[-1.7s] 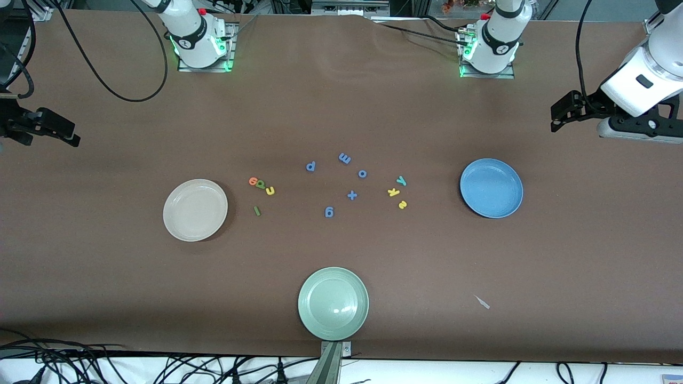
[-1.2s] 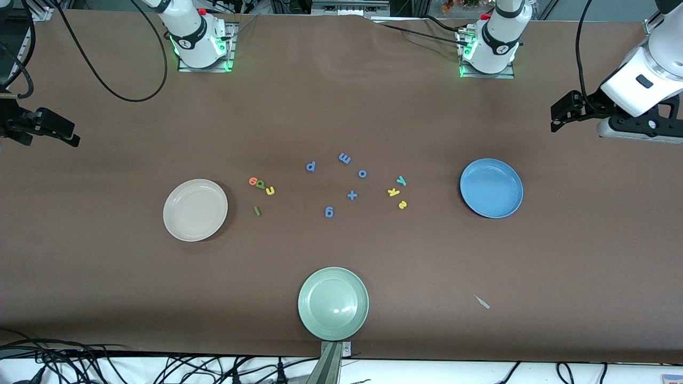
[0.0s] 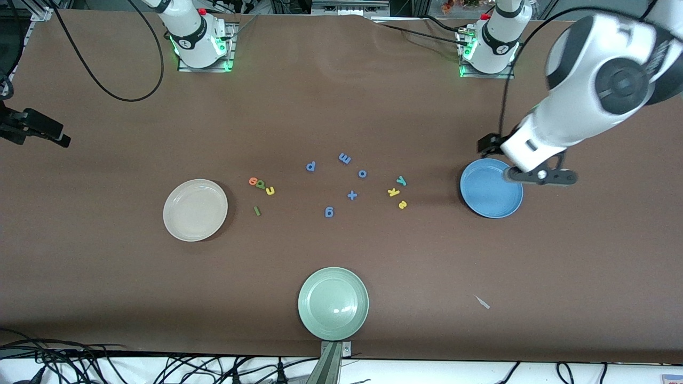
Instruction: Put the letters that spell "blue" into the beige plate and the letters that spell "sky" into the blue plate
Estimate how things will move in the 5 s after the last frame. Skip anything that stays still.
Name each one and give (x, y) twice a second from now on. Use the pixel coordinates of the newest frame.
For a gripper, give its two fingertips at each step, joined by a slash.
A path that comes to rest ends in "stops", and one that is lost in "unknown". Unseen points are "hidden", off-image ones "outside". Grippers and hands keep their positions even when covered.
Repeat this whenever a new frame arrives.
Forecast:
teal letter y: (401, 180) (401, 180) hidden hidden hidden hidden hidden hidden hidden hidden (480, 190)
robot's left gripper: (487, 152)/(524, 156) (426, 174)/(458, 169) (391, 177)/(420, 173) (388, 177)/(412, 174) (392, 179)/(410, 178) (396, 181)/(405, 181) (405, 186)/(413, 185) (440, 187)/(448, 187) (476, 185)/(484, 186) (461, 185)/(487, 190) (407, 183)/(436, 183)
robot's right gripper: (26, 141)/(68, 144) (23, 141)/(63, 144) (72, 149)/(112, 147) (132, 166)/(169, 165) (192, 188)/(226, 190) (209, 206)/(240, 209) (227, 213)/(257, 211) (232, 222)/(260, 212) (233, 223)/(260, 212) (239, 221)/(261, 211) (247, 217)/(261, 211)

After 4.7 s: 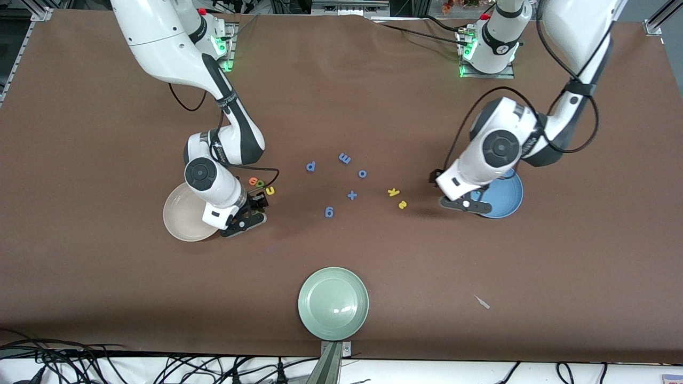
yellow letter k: (393, 192) (393, 192) hidden hidden hidden hidden hidden hidden hidden (473, 193) hidden
robot's left gripper: (436, 183)/(466, 188) (394, 187)/(422, 184) (383, 188)/(409, 184) (382, 191)/(407, 187) (388, 195)/(401, 192) (389, 195)/(399, 192) (412, 188)/(424, 186) (472, 189)/(484, 190) (469, 183)/(496, 186) (423, 191)/(449, 191) (400, 207)/(422, 201)
robot's right gripper: (242, 219)/(261, 210) (250, 216)/(261, 211) (255, 214)/(257, 213) (233, 209)/(235, 208) (203, 204)/(207, 203) (202, 205)/(216, 201) (250, 197)/(267, 194) (256, 195)/(273, 193) (257, 194)/(274, 192) stops

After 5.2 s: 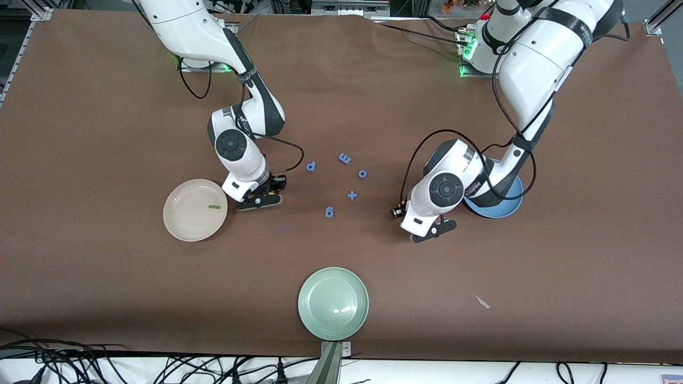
yellow letter u: (270, 191) (270, 191) (268, 191) (248, 190) (208, 196) stops
yellow letter s: (402, 205) hidden hidden hidden hidden hidden hidden hidden (483, 176) stops
robot's left gripper: (398, 212)/(417, 205) (396, 209)/(411, 202) (397, 208)/(407, 204) (402, 205)/(409, 202) (448, 199)/(457, 198) (485, 181)/(495, 182) (481, 178)/(509, 182) (497, 170)/(536, 175) (535, 150)/(581, 153) (541, 137)/(584, 137) (542, 134)/(584, 134)
robot's right gripper: (263, 195)/(276, 192) (266, 194)/(274, 192) (266, 192)/(274, 191) (236, 194)/(244, 192) (199, 201)/(208, 198) (204, 198)/(222, 194) (237, 187)/(256, 186) (237, 175)/(255, 175) (241, 172)/(258, 173) (241, 176)/(258, 177) (240, 183)/(258, 183)

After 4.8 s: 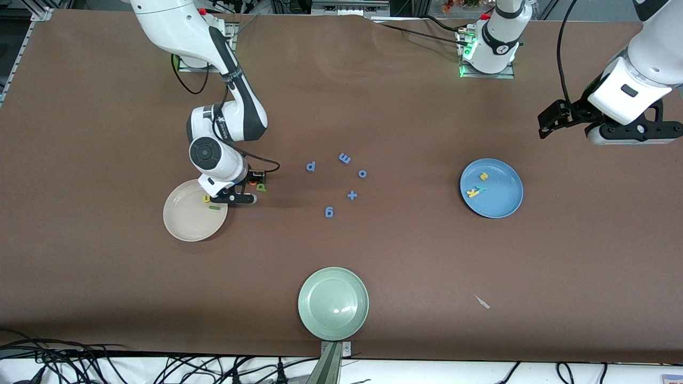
orange letter e: (253, 183) hidden (252, 183) (251, 183) (251, 184) (241, 188) (226, 193) (213, 197) hidden hidden hidden
robot's right gripper: (241, 181)/(259, 181) (239, 183)/(257, 183) (240, 179)/(256, 179) (243, 179)/(255, 180) (246, 180)/(253, 180) (233, 188)/(241, 188) (197, 196)/(205, 195) (195, 196)/(209, 194) (222, 195)/(238, 194) (247, 192)/(265, 194) (249, 190)/(267, 193)

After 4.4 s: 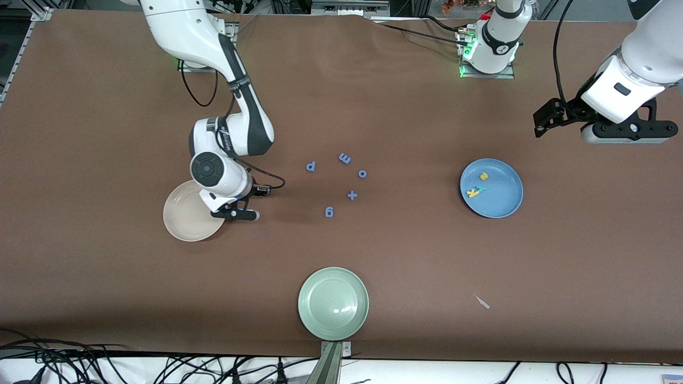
robot's right gripper: (246, 193)/(264, 194) (249, 191)/(267, 193) (250, 189)/(269, 191) (251, 190)/(269, 192) (253, 191)/(267, 192) (255, 191)/(265, 192) (229, 197)/(240, 197) (202, 197)/(215, 196) (198, 197)/(217, 195) (196, 201)/(217, 199) (169, 208)/(203, 207)

